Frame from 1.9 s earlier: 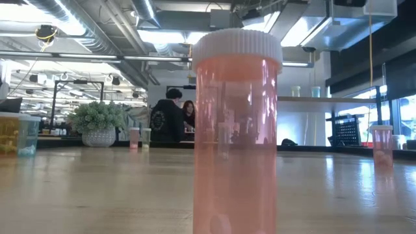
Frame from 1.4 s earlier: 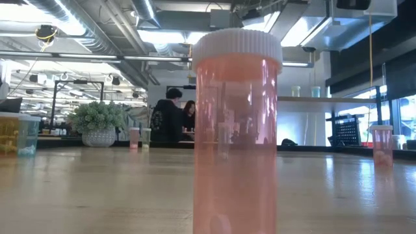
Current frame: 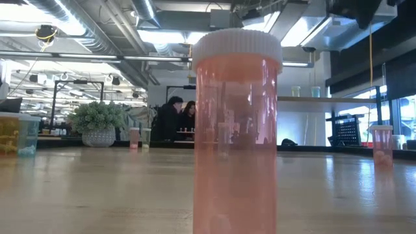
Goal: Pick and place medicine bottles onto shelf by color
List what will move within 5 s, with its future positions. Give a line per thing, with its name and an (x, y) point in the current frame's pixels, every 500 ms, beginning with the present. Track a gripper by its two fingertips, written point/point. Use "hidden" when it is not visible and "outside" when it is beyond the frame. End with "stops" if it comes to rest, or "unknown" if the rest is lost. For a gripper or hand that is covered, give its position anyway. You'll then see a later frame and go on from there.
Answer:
pink pill bottle with white cap: (382, 147) (382, 147) (382, 147) (382, 147) (382, 147) (382, 147) (378, 139) (352, 99) (310, 49) (283, 38) hidden
robot's right gripper: (397, 4)/(368, 28) (403, 71)/(379, 82) (395, 107)/(376, 112) (396, 124)/(377, 126) (396, 134)/(378, 135) (393, 139)/(380, 139) (390, 138)/(381, 139) (357, 86)/(352, 92) (311, 33)/(311, 40) (273, 33)/(276, 39) (271, 71)/(275, 74)

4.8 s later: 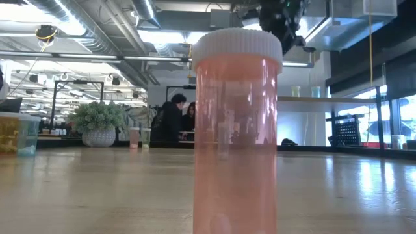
robot's right gripper: (273, 58)/(277, 62) (265, 82)/(270, 84) (270, 86)/(275, 87) (270, 91)/(275, 92) stops

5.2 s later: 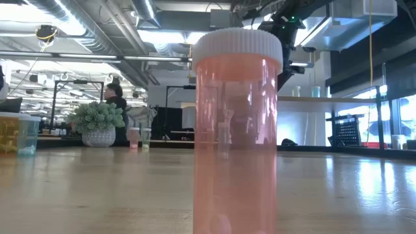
robot's right gripper: (270, 91)/(275, 92) (270, 91)/(275, 92) (268, 94)/(274, 95) (269, 95)/(275, 96) (268, 95)/(276, 97) (268, 95)/(276, 97) (267, 94)/(276, 95) (264, 86)/(272, 88) (260, 61)/(267, 64) (257, 1)/(260, 7) outside

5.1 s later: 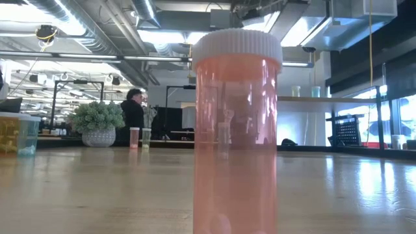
robot's left gripper: outside outside outside outside outside outside outside outside (23, 16)/outside (22, 49)/outside (24, 83)/(4, 69)

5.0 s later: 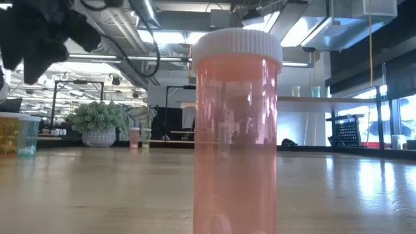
amber pill bottle with white cap: (5, 135) (5, 135) (5, 135) (5, 135) (5, 135) (4, 135) (11, 117) (22, 87) (53, 46) (111, 8) (142, 1)
robot's left gripper: (24, 83)/(4, 69) (23, 102)/(3, 97) (19, 114)/outside (24, 124)/outside (24, 124)/(2, 122) (21, 123)/(6, 122) (14, 123)/(2, 121) (11, 96)/outside (59, 40)/(57, 27) (110, 9)/outside outside

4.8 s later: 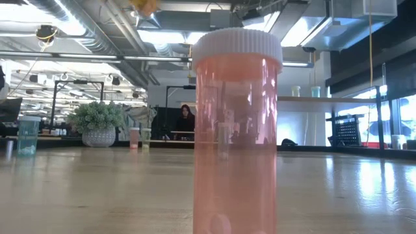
amber pill bottle with white cap: (142, 1) hidden hidden hidden hidden hidden hidden hidden (212, 9) (212, 39) (217, 29)
robot's left gripper: outside outside outside outside outside outside outside outside (208, 6)/outside (210, 42)/(215, 35) (212, 31)/(215, 21)

